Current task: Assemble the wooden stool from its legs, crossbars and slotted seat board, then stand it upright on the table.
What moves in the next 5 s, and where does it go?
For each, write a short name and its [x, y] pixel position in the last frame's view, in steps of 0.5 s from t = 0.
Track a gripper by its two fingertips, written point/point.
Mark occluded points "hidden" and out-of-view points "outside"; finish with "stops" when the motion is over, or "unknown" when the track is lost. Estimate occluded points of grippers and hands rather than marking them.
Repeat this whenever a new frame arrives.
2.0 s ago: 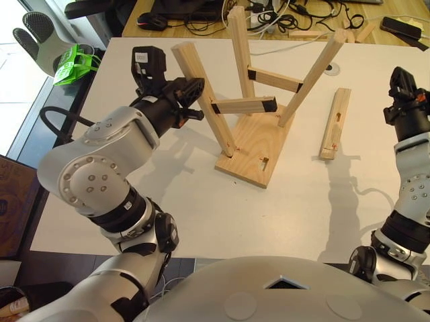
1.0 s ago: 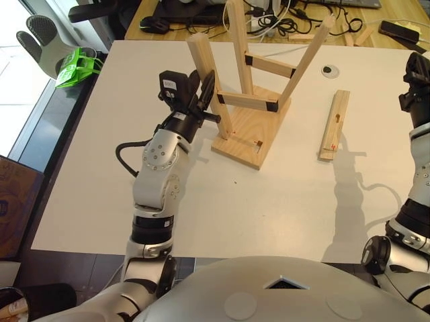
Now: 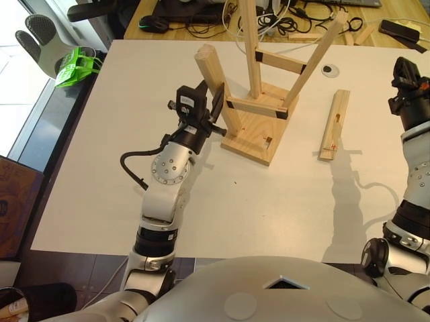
slotted wooden leg: [335, 124] [335, 124] [335, 124] [335, 124] [335, 124] [335, 124] [335, 124] [335, 124] [353, 107] [408, 36] hidden
left gripper: [205, 80]/[223, 82] [170, 19]/[201, 28] outside outside outside outside outside outside outside outside outside
right gripper: [400, 57]/[429, 66] [389, 66]/[429, 73] [374, 76]/[420, 70] [363, 107]/[399, 99] [352, 137]/[378, 127] [342, 145]/[365, 136] [333, 138]/[356, 131] [324, 130]/[347, 126] [342, 118]/[361, 116] [390, 58]/[413, 55] outside

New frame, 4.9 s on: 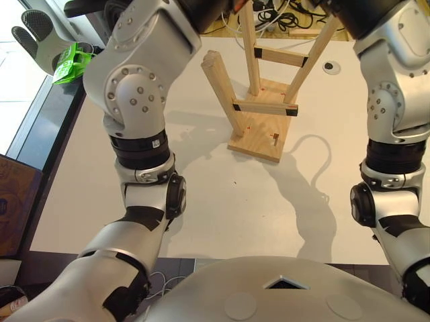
wooden stool frame: [265, 90] [265, 90] [265, 90] [265, 90] [265, 90] [265, 90] [265, 90] [265, 90] [272, 90] [278, 92] [281, 93]
slotted wooden leg: hidden [279, 7] [272, 7] [247, 17] [264, 32] [270, 37] [280, 29] [303, 10] [354, 30] [371, 79] [370, 102]
left gripper: outside outside outside [270, 0]/[281, 0] [292, 27]/[299, 45] [298, 42]/[303, 62] [300, 41]/[304, 61] outside [222, 77]/[236, 95] [236, 83]/[249, 99] [244, 82]/[257, 97]
right gripper: outside [265, 0]/[286, 0] [257, 0]/[277, 0] outside outside outside outside outside [381, 1]/[396, 0] [392, 51]/[404, 55] [388, 79]/[400, 85]

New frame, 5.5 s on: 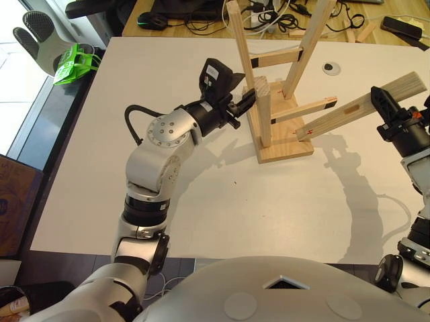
wooden stool frame: [281, 93] [276, 97] [270, 99] [264, 102] stops
slotted wooden leg: [363, 107] [353, 99] [342, 99] [332, 98] [328, 98] [328, 99] [326, 98] [327, 98] [325, 96] stops
left gripper: [245, 74]/[258, 91] [245, 72]/[258, 88] [245, 70]/[260, 84] [245, 68]/[261, 80] [245, 66]/[262, 77] [245, 62]/[263, 74] [245, 60]/[263, 71] [245, 58]/[263, 69] stops
right gripper: [373, 87]/[386, 90] [355, 80]/[368, 83] [340, 82]/[353, 83] [325, 84]/[338, 83] [318, 87]/[332, 83] [317, 89]/[331, 85] [320, 80]/[335, 78] [322, 80]/[338, 78] [317, 82]/[333, 79] [317, 87]/[335, 81] [317, 92]/[337, 83]

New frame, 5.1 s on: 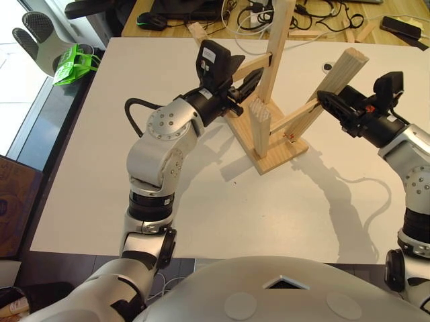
left gripper: [245, 56]/[263, 67] [245, 55]/[263, 66] [244, 54]/[263, 65] [246, 60]/[266, 75] [248, 73]/[271, 100] [251, 87]/[277, 124] [257, 101]/[279, 130] [262, 109]/[279, 124] stops
right gripper: [317, 93]/[338, 83] [313, 94]/[333, 86] [317, 82]/[334, 78] [325, 67]/[340, 64] [324, 69]/[340, 66] [324, 71]/[339, 68] [324, 72]/[339, 69] [326, 73]/[341, 70] [330, 76]/[345, 74] [332, 79]/[347, 77] [331, 82]/[346, 79]

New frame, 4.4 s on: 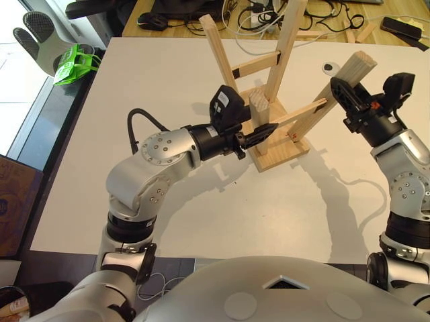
wooden stool frame: [267, 98] [266, 99] [265, 101] [265, 100] [266, 98] [266, 97] [268, 96] [279, 91] [269, 83] [259, 75] [255, 72]
slotted wooden leg: [332, 96] [332, 98] [331, 100] [332, 98] [333, 94] [333, 93] [335, 88] [343, 66] [332, 64] [321, 62] [317, 62]
left gripper: [262, 108]/[278, 124] [262, 109]/[278, 125] [262, 111]/[278, 127] [263, 105]/[281, 124] [265, 94]/[286, 117] [260, 79]/[292, 109] [268, 69]/[306, 101] [322, 72]/[359, 108] [249, 41]/[292, 62] [176, 10]/[225, 15] outside
right gripper: [332, 78]/[347, 76] [331, 81]/[347, 79] [330, 85]/[346, 81] [337, 61]/[356, 57] [351, 17]/[373, 16] [290, 113]/[294, 105] [285, 140]/[288, 137] outside outside [262, 7]/[266, 2] [153, 36]/[157, 31]

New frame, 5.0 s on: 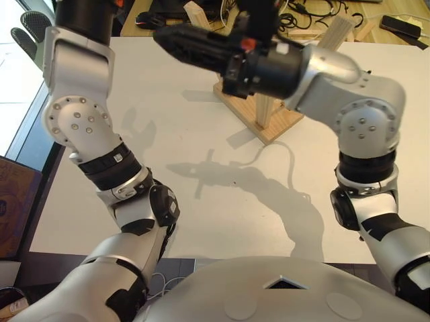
wooden stool frame: [255, 72] [259, 77] [286, 102] [286, 102] [286, 102] [286, 102] [286, 102] [282, 102] [275, 102] [271, 104] [268, 106]
slotted wooden leg: [317, 62] [319, 52] [227, 74] [227, 74] [227, 74] [227, 74] [227, 74] [224, 71] [220, 66] [221, 64] [223, 62]
left gripper: outside outside outside [87, 52]/[146, 48] [176, 137]/[214, 144] [211, 148]/[226, 153] [224, 148]/[229, 150] [211, 137]/[216, 139] [204, 139]/[209, 141] [205, 144]/[210, 146] [206, 144]/[211, 147]
right gripper: [153, 36]/[157, 31] [229, 63]/[233, 60] [277, 58]/[281, 56] outside [372, 103]/[375, 100] [327, 125]/[329, 123] [325, 125]/[327, 123] [322, 118]/[324, 116] [311, 133]/[313, 131] [308, 142]/[310, 139] [305, 148]/[306, 145]

